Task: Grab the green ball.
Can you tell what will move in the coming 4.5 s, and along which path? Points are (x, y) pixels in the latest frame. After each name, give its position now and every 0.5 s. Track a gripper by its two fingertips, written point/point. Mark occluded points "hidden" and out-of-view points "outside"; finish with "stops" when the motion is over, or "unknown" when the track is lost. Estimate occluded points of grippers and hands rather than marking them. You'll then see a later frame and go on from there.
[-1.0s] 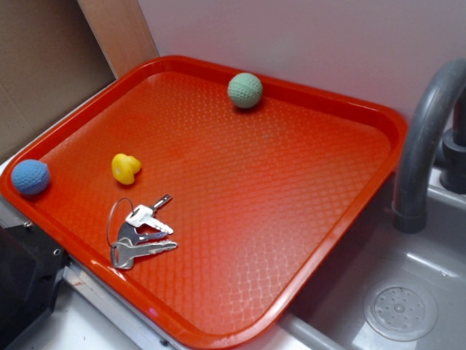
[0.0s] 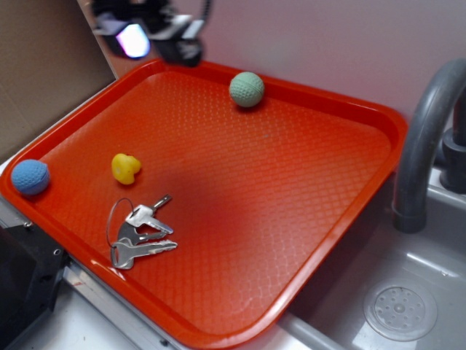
green dimpled ball: (246, 90) (246, 90) (246, 90) (246, 90) (246, 90) (246, 90) (246, 91) (243, 91) (204, 73) (116, 26)
robot's right gripper: (153, 49)/(194, 55) (242, 56)/(286, 64) (266, 68)/(310, 78) (253, 71)/(296, 83) (217, 60)/(257, 69) (232, 83)/(268, 92) (242, 86)/(264, 92) (243, 87)/(260, 92) (227, 67)/(242, 70) (118, 19)/(132, 20)

